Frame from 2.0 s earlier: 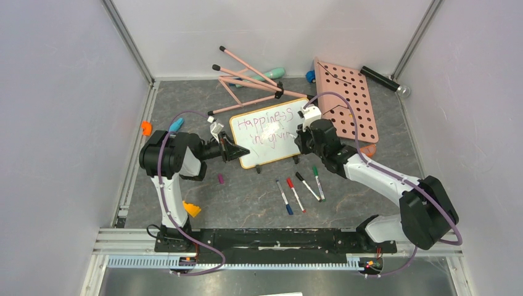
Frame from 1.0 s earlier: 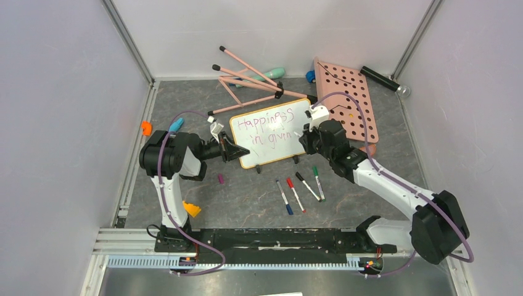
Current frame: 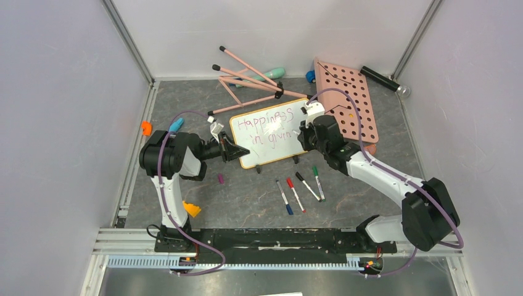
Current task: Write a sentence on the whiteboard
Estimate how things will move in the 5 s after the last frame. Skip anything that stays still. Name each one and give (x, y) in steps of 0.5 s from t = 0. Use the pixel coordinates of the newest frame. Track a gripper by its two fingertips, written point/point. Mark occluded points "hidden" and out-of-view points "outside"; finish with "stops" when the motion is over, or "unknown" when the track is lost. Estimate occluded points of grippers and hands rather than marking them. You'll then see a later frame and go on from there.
white marker with magenta ink: (306, 137) (306, 138) (306, 138) (306, 138) (305, 139) (307, 139) (310, 141) (311, 143) (311, 144) (312, 146) (311, 154)
robot's left gripper: (249, 150)/(249, 150) (249, 150)/(249, 150) (249, 150)/(249, 150) (249, 150)/(249, 150) (249, 150)/(249, 150) (247, 148)/(249, 152) (238, 148)/(246, 157) (222, 146)/(236, 155) (209, 145)/(226, 153) (200, 152)/(219, 155) (192, 154)/(211, 151)
robot's right gripper: (301, 136)/(302, 135) (300, 140)/(302, 139) (302, 137)/(303, 137) (302, 140)/(304, 140) (298, 148)/(299, 147) (305, 137)/(306, 136) (308, 140)/(309, 139) (309, 141)/(311, 140) (309, 141)/(311, 141) (310, 144)/(311, 144) (309, 153)/(310, 153)

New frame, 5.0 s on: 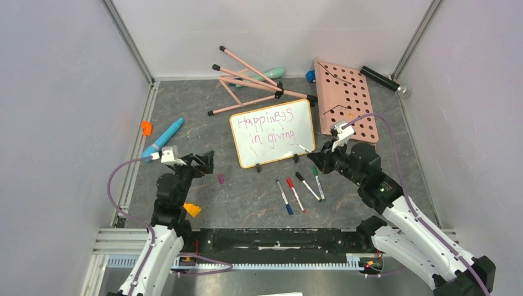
white marker with magenta ink: (311, 154) (310, 154) (309, 154) (308, 155) (307, 158) (300, 166) (294, 161) (289, 165) (283, 170) (277, 176) (280, 180)
magenta marker cap: (221, 178) (221, 178) (221, 178) hidden hidden (229, 171) (253, 161) (257, 167) (258, 173) (259, 179) (264, 183)
robot's left gripper: (193, 154)/(211, 151) (204, 167)/(217, 161) (209, 183)/(221, 178) (213, 184)/(224, 180) (220, 179)/(224, 177) (229, 172)/(229, 172) (253, 161)/(253, 161) (258, 178)/(258, 178) stops
robot's right gripper: (309, 153)/(310, 152) (308, 154)/(309, 154) (308, 155)/(309, 154) (307, 157)/(308, 156) (305, 159)/(306, 158) (299, 167)/(300, 166) (293, 162)/(294, 161) (291, 173)/(291, 172) (282, 179)/(282, 178) (278, 178)/(279, 177) (276, 178)/(277, 177)

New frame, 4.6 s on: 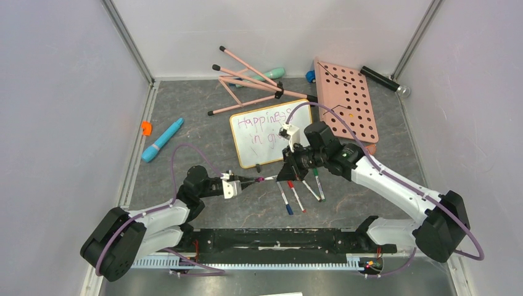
white marker with magenta ink: (275, 177) (281, 180) (287, 183) (292, 189) (293, 193) (292, 175) (282, 190) (282, 197) (283, 201) stops
magenta marker cap: (259, 180) (266, 183) (273, 187) (278, 193) (279, 197) (279, 177) (267, 190) (266, 198) (266, 203) stops
robot's left gripper: (259, 180)/(259, 180) (259, 181)/(259, 181) (271, 183)/(271, 183) (284, 197)/(284, 197) (285, 198)/(285, 198) (276, 175)/(280, 180) (240, 155)/(254, 162) (208, 149)/(229, 153) (184, 147)/(204, 145) (185, 142)/(206, 140) (186, 142)/(207, 140)
robot's right gripper: (278, 177)/(279, 177) (275, 178)/(275, 177) (277, 181)/(278, 180) (289, 195)/(290, 194) (288, 198)/(289, 196) (287, 175)/(287, 175) (290, 169)/(302, 164) (330, 157)/(349, 155) (354, 139)/(378, 142) (348, 143)/(374, 143) (348, 143)/(374, 143)

